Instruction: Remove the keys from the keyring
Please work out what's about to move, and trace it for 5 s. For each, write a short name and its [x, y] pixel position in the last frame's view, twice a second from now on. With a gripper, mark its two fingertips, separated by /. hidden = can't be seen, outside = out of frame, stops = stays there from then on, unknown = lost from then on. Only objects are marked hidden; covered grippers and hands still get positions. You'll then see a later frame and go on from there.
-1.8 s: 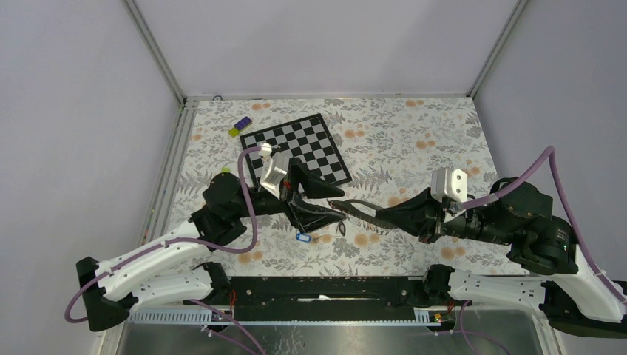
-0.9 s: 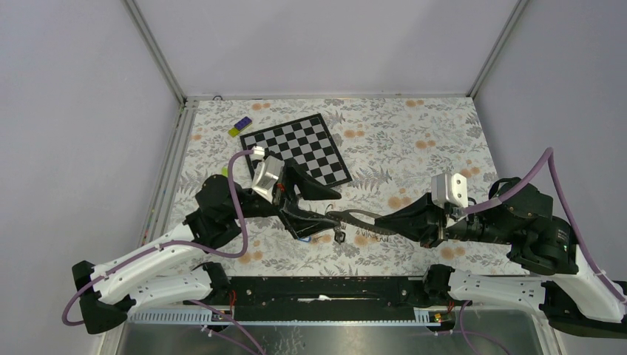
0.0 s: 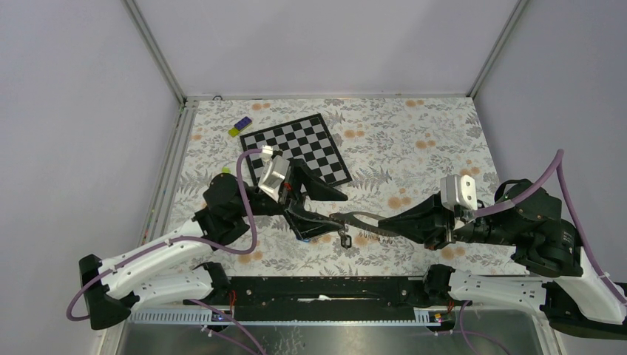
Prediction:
key with black tag: [345, 239] [342, 232] [342, 230] [364, 235] [370, 237] [367, 234] [362, 237] [360, 240] [355, 242] [349, 243] [350, 244]
robot's left gripper: [348, 197]/[345, 224] [349, 203]/[346, 221] [347, 209]/[345, 216] [341, 210]/[341, 211] [340, 198]/[338, 221] [331, 193]/[327, 233] [343, 199]/[337, 231] [349, 205]/[344, 226] [350, 202]/[346, 223] [351, 203]/[345, 223] [356, 210]/[349, 229]

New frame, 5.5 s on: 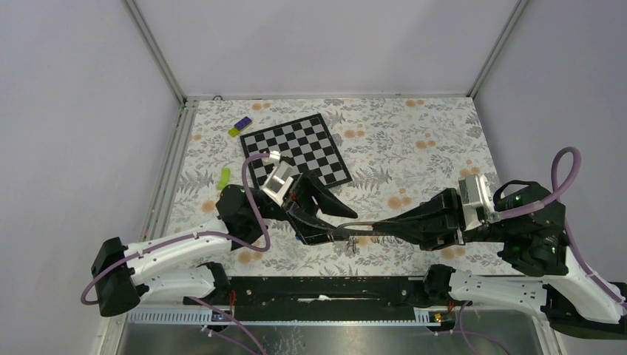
flat metal keyring holder plate: [366, 228] [366, 227] [365, 225] [364, 223] [364, 221] [364, 221] [365, 220] [366, 218] [366, 215] [366, 213] [377, 213]
key with black tag: [351, 244] [350, 248] [351, 243] [352, 238] [354, 235] [353, 234] [351, 238] [351, 236] [351, 228] [344, 222] [359, 228]
robot's right gripper: [371, 224]/[371, 224] [370, 221]/[370, 221] [369, 219]/[369, 219] [370, 217]/[370, 217] [370, 214]/[370, 214] [370, 213]/[370, 213] [372, 214]/[372, 214] [375, 213]/[375, 213] [372, 210]/[372, 210] [370, 210]/[370, 210] [383, 209]/[383, 209]

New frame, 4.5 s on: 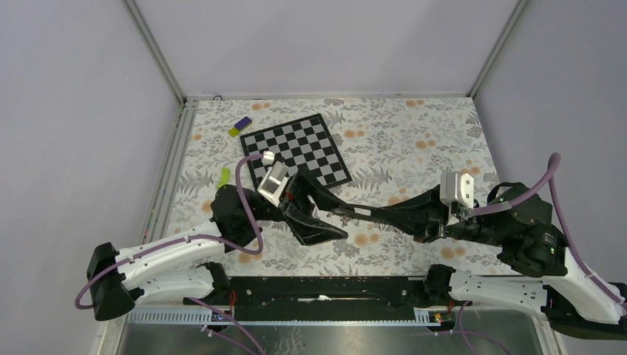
flat metal keyring holder plate: [366, 213] [378, 213] [374, 203] [366, 189] [362, 182] stops
key with black tag: [344, 222] [360, 228] [345, 222] [341, 212] [346, 193] stops
robot's left gripper: [355, 210]/[347, 233] [351, 207]/[344, 232] [339, 197]/[338, 213] [338, 186]/[341, 193] [340, 182]/[343, 188] [340, 182]/[345, 191] [343, 182]/[347, 192] [342, 181]/[347, 191] [343, 179]/[348, 190] [345, 182]/[346, 184] [345, 182]/[346, 183]
robot's right gripper: [370, 210]/[370, 210] [383, 209]/[383, 209] [383, 195]/[383, 195] [363, 178]/[363, 178] stops

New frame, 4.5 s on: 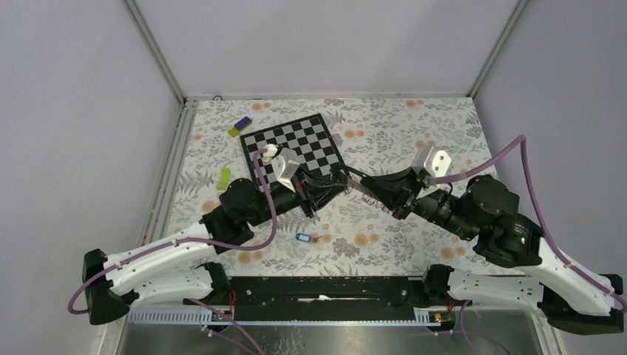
flat metal keyring holder plate: [360, 184] [360, 184] [360, 184] [360, 185] [362, 193] [366, 210] [368, 215] [370, 211] [361, 221] [341, 241] [342, 220]
key with black tag: [346, 189] [345, 189] [345, 189] [344, 192] [341, 206] [340, 236] [341, 247] [346, 245] [346, 243] [345, 237] [350, 218]
robot's left gripper: [346, 183]/[346, 184] [345, 182]/[346, 183] [345, 181]/[345, 182] [343, 182]/[344, 182] [342, 197]/[342, 197] [341, 234]/[341, 234] [343, 242]/[343, 243] [346, 238]/[346, 238] [348, 232]/[348, 233] [348, 230]/[348, 230] [346, 221]/[346, 221]
robot's right gripper: [360, 179]/[360, 179] [360, 179]/[360, 179] [359, 179]/[359, 179] [360, 176]/[360, 176] [364, 183]/[364, 182] [365, 203]/[367, 198] [365, 216]/[371, 198] [376, 204]/[386, 185] [378, 193]/[396, 170] [394, 190]/[414, 166] [375, 216]/[384, 192]

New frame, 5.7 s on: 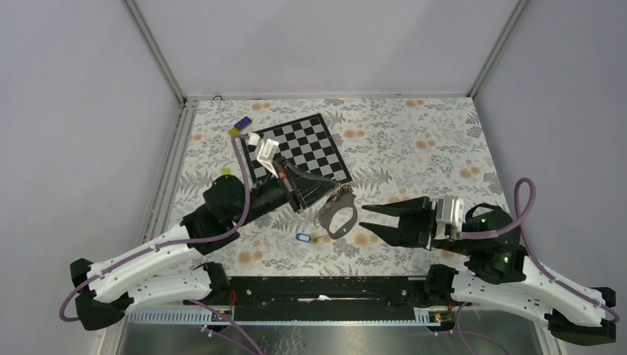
flat metal keyring holder plate: [337, 213] [339, 192] [354, 196] [370, 199] [366, 189] [356, 173] [351, 168] [347, 163] [344, 159] [337, 163] [334, 180]
key with black tag: [342, 190] [334, 183] [348, 189] [361, 195] [363, 186] [361, 169] [359, 157] [354, 151] [349, 148] [348, 151] [344, 174]
robot's left gripper: [337, 181]/[337, 181] [335, 184]/[335, 184] [336, 219]/[337, 219] [359, 197]/[359, 197] [363, 180]/[363, 180] [358, 164]/[358, 164] [349, 147]/[349, 147] [338, 140]/[337, 140] [333, 137]/[333, 137] [322, 139]/[322, 139] [325, 163]/[325, 163]
robot's right gripper: [358, 221]/[361, 206] [353, 216]/[357, 203] [370, 210]/[374, 199] [376, 205]/[380, 195] [378, 198]/[383, 193] [374, 195]/[379, 189] [380, 193]/[386, 186] [376, 188]/[381, 181] [351, 187]/[355, 179] [337, 181]/[344, 169] [344, 183]/[348, 175]

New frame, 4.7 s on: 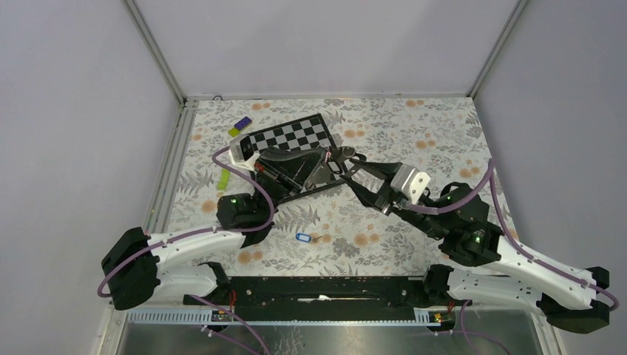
flat metal keyring holder plate: [331, 167] [336, 192] [326, 200] [327, 198] [337, 196] [333, 201] [335, 207] [337, 209] [332, 217] [338, 218] [332, 212]
key with black tag: [350, 155] [339, 191] [335, 198] [334, 196] [338, 193] [341, 195] [344, 200] [345, 205] [340, 210] [327, 210] [327, 209]
robot's left gripper: [324, 149]/[324, 149] [327, 177]/[327, 178] [324, 186]/[324, 186] [325, 186]/[324, 187] [325, 186]/[325, 187] [326, 192]/[326, 192] [331, 201]/[331, 201] [332, 202]/[332, 203] [329, 201]/[329, 201] [329, 200]/[329, 201] [331, 193]/[331, 193]
robot's right gripper: [341, 174]/[350, 160] [343, 204]/[344, 196] [337, 212]/[340, 194] [329, 200]/[332, 186] [338, 192]/[338, 192] [343, 194]/[343, 194] [347, 198]/[347, 198] [349, 204]/[349, 204] [354, 214]/[357, 203] [359, 207]/[360, 203] [335, 219]/[335, 216]

